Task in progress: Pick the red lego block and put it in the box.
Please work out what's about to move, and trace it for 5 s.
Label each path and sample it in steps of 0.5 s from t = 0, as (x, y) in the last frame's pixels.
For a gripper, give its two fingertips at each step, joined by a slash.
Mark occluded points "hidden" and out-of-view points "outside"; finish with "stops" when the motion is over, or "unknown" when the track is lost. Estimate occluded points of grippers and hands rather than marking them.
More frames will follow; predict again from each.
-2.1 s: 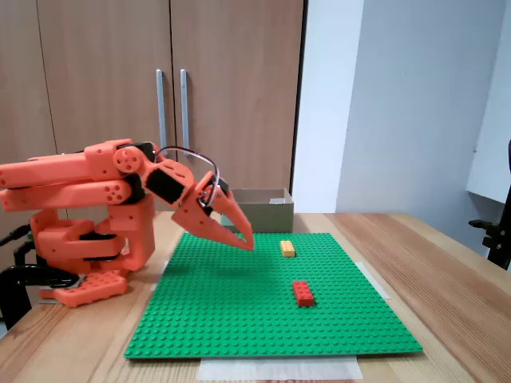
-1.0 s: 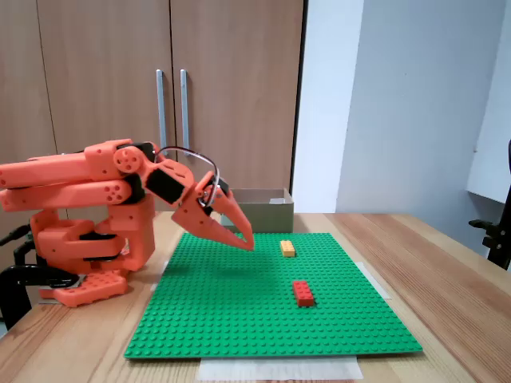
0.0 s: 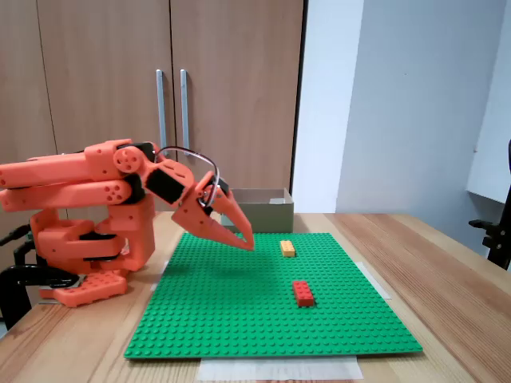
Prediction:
gripper: (249, 260)/(249, 260) (249, 260)/(249, 260) (249, 260)/(249, 260) (249, 260)/(249, 260) (249, 260)/(249, 260) (249, 260)/(249, 260) (247, 256)/(248, 256) (247, 244)/(254, 239) (255, 239)/(279, 230) (263, 240)/(298, 232) (274, 260)/(311, 255)

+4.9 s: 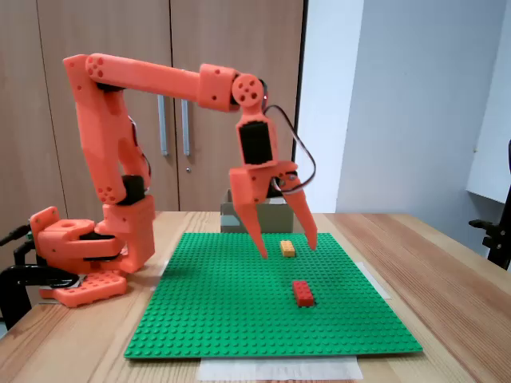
red lego block: (303, 293) (303, 293) (303, 293) (303, 293) (303, 293) (303, 293) (302, 293) (301, 293) (298, 289) (293, 262) (288, 213)
gripper: (270, 257)/(309, 251) (281, 268)/(316, 265) (276, 279)/(311, 280) (285, 286)/(320, 287) (286, 291)/(319, 290) (290, 293)/(324, 291) (290, 295)/(323, 293) (294, 297)/(306, 296) (290, 297)/(300, 296) (290, 269)/(301, 268) (288, 214)/(296, 211)

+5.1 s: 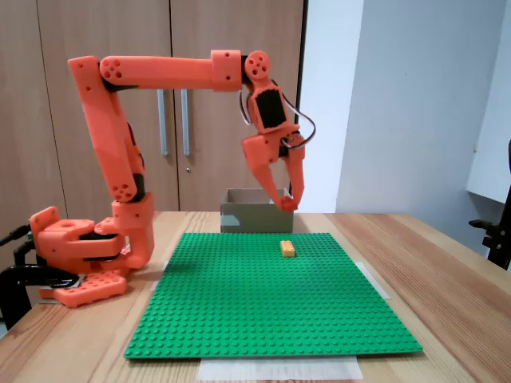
red lego block: (287, 203) (283, 171) (273, 179) (263, 188) (252, 196) hidden hidden hidden hidden hidden hidden
gripper: (286, 207)/(294, 204) (282, 176)/(289, 172) (269, 174)/(273, 170) (260, 181)/(264, 176) (250, 201)/(254, 198) (257, 208)/(261, 204) (257, 212)/(261, 209) (256, 210)/(262, 204) (253, 190)/(255, 188) (268, 165)/(268, 165) (284, 157)/(284, 157)

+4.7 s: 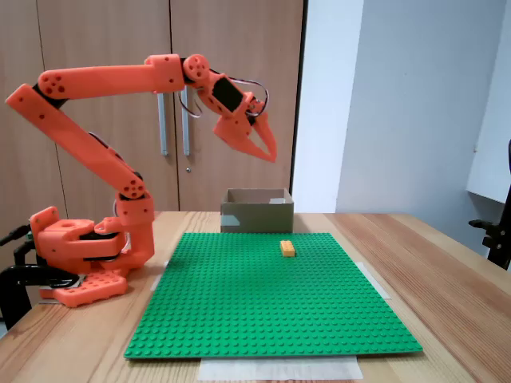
gripper: (277, 160)/(277, 160) (281, 160)/(281, 160) (266, 189)/(266, 189) (259, 227)/(259, 227) (259, 246)/(259, 246) (250, 256)/(250, 256) stops

